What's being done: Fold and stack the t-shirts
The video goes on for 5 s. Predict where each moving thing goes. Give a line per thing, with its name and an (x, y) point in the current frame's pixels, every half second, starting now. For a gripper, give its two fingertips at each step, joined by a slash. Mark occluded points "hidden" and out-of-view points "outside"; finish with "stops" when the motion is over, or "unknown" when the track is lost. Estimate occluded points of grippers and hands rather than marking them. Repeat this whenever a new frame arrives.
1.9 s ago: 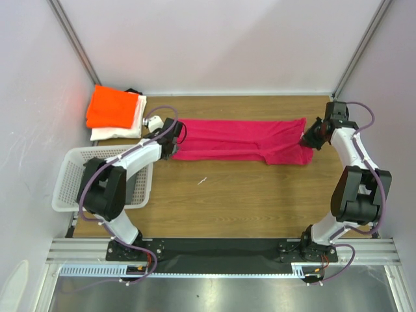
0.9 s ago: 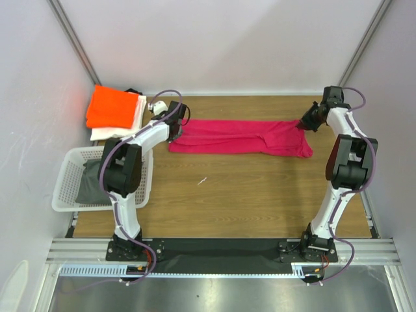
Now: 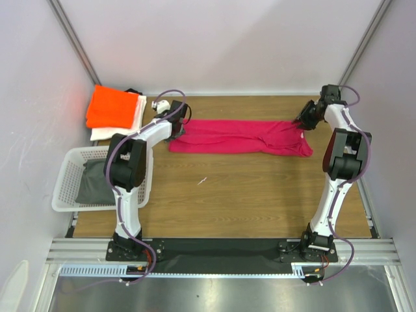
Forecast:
robot's left gripper: (167, 138)/(175, 134) (167, 127)/(181, 119) (176, 139)/(189, 128) (179, 131)/(189, 117) (168, 128)/(179, 114) (170, 135)/(184, 129) (167, 145)/(179, 142) (170, 150)/(173, 150) (170, 150)/(170, 150) (167, 152)/(167, 152) (167, 160)/(167, 160)
robot's right gripper: (293, 123)/(297, 127) (292, 106)/(302, 114) (290, 119)/(301, 129) (293, 119)/(304, 128) (295, 114)/(305, 124) (293, 129)/(304, 139) (305, 144)/(315, 154) (308, 148)/(315, 155) (311, 152)/(311, 152) (319, 152)/(319, 152) (316, 164)/(318, 165)

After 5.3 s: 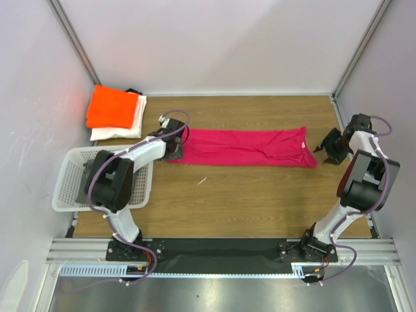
robot's left gripper: (162, 158)/(175, 157) (197, 135)/(213, 137) (216, 146)/(231, 151) (209, 154)/(223, 160) (205, 156)/(220, 162) (203, 158)/(217, 164) stops
robot's right gripper: (314, 151)/(324, 160) (309, 137)/(317, 140) (299, 151)/(306, 153) (300, 155)/(307, 157) (303, 158)/(307, 158) (311, 151)/(311, 151) (306, 147)/(315, 148) (302, 136)/(306, 137) (300, 141)/(304, 142) (301, 144)/(301, 144) (306, 138)/(306, 138)

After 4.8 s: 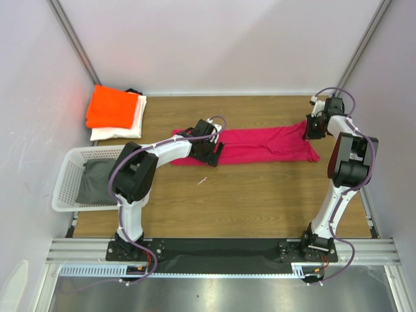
robot's left gripper: (201, 159)/(216, 165) (201, 159)/(216, 165) (192, 144)/(212, 150) (180, 152)/(200, 154) (177, 153)/(197, 155) (176, 152)/(196, 153) (176, 151)/(196, 153) (175, 153)/(195, 154) (174, 153)/(194, 154) (171, 156)/(191, 155) (166, 157)/(185, 155)
robot's right gripper: (305, 138)/(305, 138) (304, 136)/(309, 137) (294, 133)/(305, 141) (277, 142)/(282, 150) (280, 145)/(285, 153) (277, 151)/(280, 155) (280, 142)/(280, 142) (277, 125)/(277, 125) (273, 115)/(281, 122) (281, 137)/(289, 145) (278, 134)/(287, 145)

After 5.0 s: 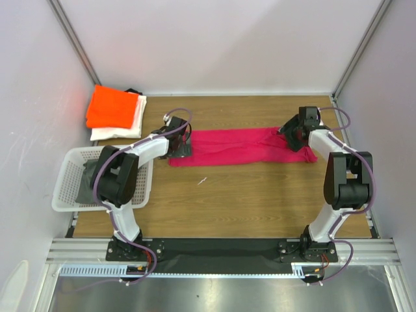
robot's left gripper: (167, 157)/(185, 155) (163, 159)/(181, 157) (163, 159)/(181, 157) (163, 159)/(181, 157) (168, 142)/(188, 140) (227, 113)/(244, 113) (235, 129)/(249, 124) (236, 123)/(251, 119) (249, 131)/(261, 125) (260, 131)/(271, 125) (262, 129)/(270, 124)
robot's right gripper: (278, 134)/(287, 145) (278, 137)/(287, 148) (279, 124)/(281, 126) (270, 111)/(279, 119) (282, 110)/(295, 115) (290, 127)/(295, 128) (295, 131)/(299, 132) (297, 120)/(302, 122) (300, 135)/(304, 139) (299, 139)/(303, 142) (299, 139)/(302, 143)

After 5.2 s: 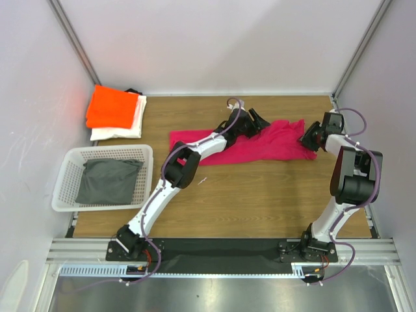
pink t-shirt: (242, 144) (242, 144) (242, 144) (242, 144) (242, 144) (242, 144) (241, 142) (239, 146) (234, 160) (229, 169) (229, 169)
robot's left gripper: (262, 131)/(270, 125) (264, 129)/(264, 129) (257, 129)/(257, 129) (254, 124)/(256, 124) (232, 112)/(248, 114) (186, 151)/(203, 154) (183, 159)/(199, 160) (192, 173)/(208, 174) (228, 214)/(242, 221) (234, 216)/(250, 227) (208, 208)/(225, 215)
robot's right gripper: (298, 140)/(302, 144) (298, 140)/(301, 143) (299, 144)/(302, 147) (299, 144)/(302, 147) (299, 116)/(310, 124) (279, 137)/(291, 146) (278, 134)/(291, 143) (272, 122)/(284, 129) (246, 114)/(259, 118) (227, 112)/(241, 114) (231, 101)/(247, 104)

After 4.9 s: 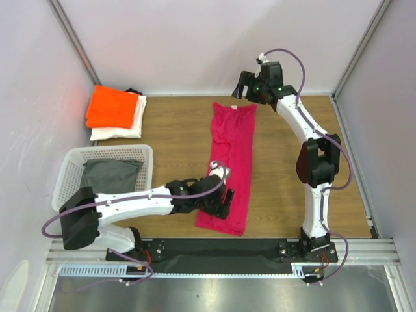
robot's left gripper: (211, 204)/(228, 212) (213, 216)/(229, 222) (226, 218)/(242, 225) (216, 212)/(233, 220) (217, 211)/(231, 211) (225, 216)/(234, 217) (226, 224)/(226, 224) (215, 221)/(228, 220) (198, 226)/(210, 225) (204, 229)/(215, 227) (206, 230)/(213, 228)
robot's right gripper: (233, 96)/(249, 100) (225, 125)/(240, 127) (217, 121)/(232, 123) (225, 107)/(242, 109) (258, 168)/(274, 174) (255, 191)/(268, 196) (253, 195)/(265, 200) (249, 205)/(262, 208) (248, 221)/(258, 224) (247, 226)/(254, 229) (250, 229)/(252, 230)

